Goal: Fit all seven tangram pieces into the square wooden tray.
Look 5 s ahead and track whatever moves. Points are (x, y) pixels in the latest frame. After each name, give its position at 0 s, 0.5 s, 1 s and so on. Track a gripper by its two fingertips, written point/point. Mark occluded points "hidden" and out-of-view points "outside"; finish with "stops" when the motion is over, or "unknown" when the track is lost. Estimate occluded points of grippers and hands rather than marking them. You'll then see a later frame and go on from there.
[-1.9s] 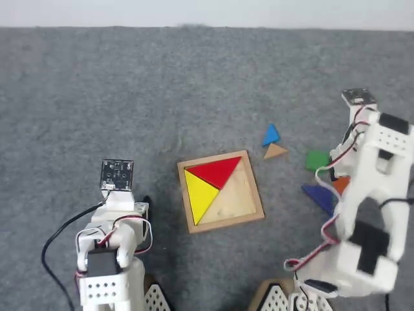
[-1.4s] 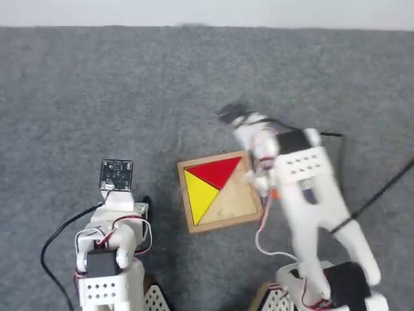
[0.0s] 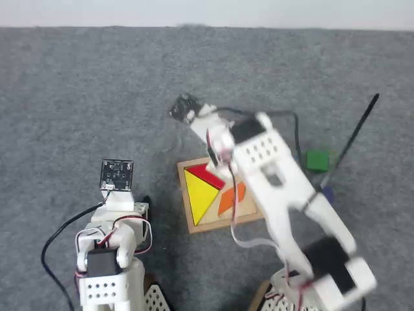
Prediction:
orange parallelogram: (232, 198) (232, 198) (234, 191) (236, 183) (236, 182) (236, 185) hidden hidden (235, 201) (233, 208) (231, 217)
right gripper: (228, 182)/(241, 170) (233, 203)/(244, 193) (239, 188)/(251, 179) (246, 174)/(257, 166) (246, 174)/(258, 165) (242, 182)/(253, 173) (238, 201)/(249, 192) (235, 213)/(246, 204) (237, 195)/(248, 186) (239, 198)/(250, 189) (241, 207)/(252, 198)

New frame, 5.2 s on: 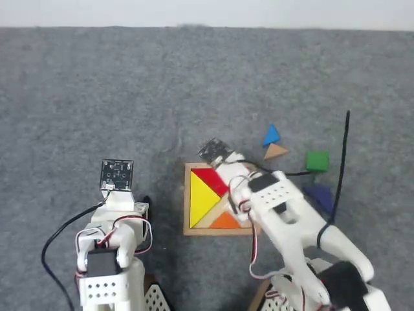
orange parallelogram: (230, 220) (229, 222) (229, 222) (212, 222) stops
small tan triangle: (275, 152) (275, 152) (275, 152) (275, 152) (275, 152) hidden hidden hidden (297, 150) stops
right gripper: (242, 211)/(252, 201) (232, 220)/(243, 210) (238, 225)/(248, 214) (220, 228)/(229, 216) (224, 219)/(232, 207) (267, 176)/(280, 170) (265, 155)/(279, 152) (275, 150)/(289, 153) (285, 145)/(299, 153) (288, 147)/(303, 148) (292, 160)/(302, 146)

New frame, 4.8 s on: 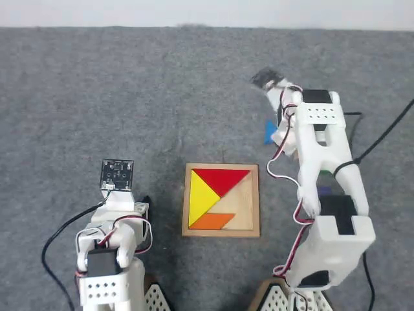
small tan triangle: (297, 150) hidden hidden hidden hidden hidden hidden hidden (286, 156) (286, 158) (285, 161)
green square: (318, 161) (324, 163) (329, 164) (326, 164) (317, 163) (315, 163) (314, 163) (318, 164) stops
right gripper: (287, 151)/(303, 143) (298, 172)/(301, 150) (301, 164)/(304, 143) (297, 160)/(302, 141) (277, 156)/(294, 143) (273, 155)/(292, 142) (271, 152)/(291, 140) (276, 147)/(295, 139) (279, 147)/(297, 141) (279, 155)/(295, 148) (279, 163)/(293, 156)

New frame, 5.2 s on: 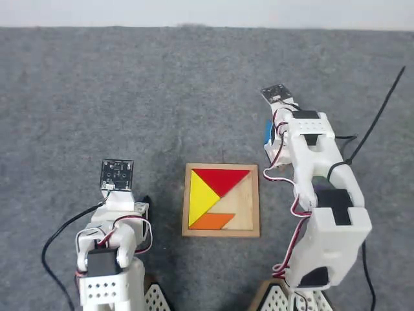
small tan triangle: (285, 161) hidden hidden hidden hidden hidden (222, 201) stops
right gripper: (279, 166)/(292, 159) (257, 177)/(268, 169) (219, 211)/(223, 199) (220, 209)/(223, 197) (228, 206)/(231, 194) (267, 194)/(276, 188) (305, 183)/(321, 182) (312, 163)/(333, 162) (304, 147)/(329, 144) (300, 155)/(329, 149) (303, 162)/(329, 155)

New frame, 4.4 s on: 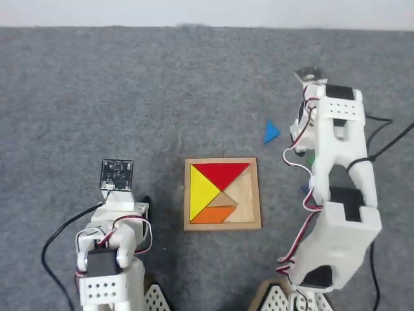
green square: (318, 162) (318, 163) (318, 163) hidden hidden hidden (240, 189) (239, 189) (238, 190) stops
right gripper: (299, 154)/(329, 148) (302, 160)/(329, 154) (305, 167)/(329, 159) (259, 169)/(275, 154) (241, 191)/(249, 170) (238, 196)/(244, 174) (234, 197)/(245, 177) (231, 198)/(246, 180) (230, 199)/(246, 182) (231, 195)/(247, 178) (243, 167)/(262, 154)

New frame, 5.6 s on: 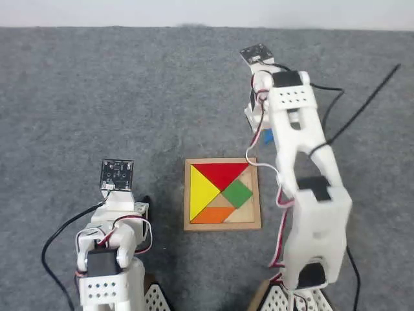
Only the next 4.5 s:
small light blue triangle: (271, 132) (271, 132) (271, 132) (271, 133) (268, 132) (265, 131) (243, 161) (226, 183) (224, 181) (221, 180)
right gripper: (257, 133)/(279, 126) (255, 133)/(278, 125) (264, 135)/(285, 128) (262, 141)/(278, 130) (259, 136)/(274, 128) (257, 132)/(271, 126) (241, 162)/(247, 152) (227, 185)/(229, 173) (224, 184)/(229, 173) (220, 183)/(228, 173)

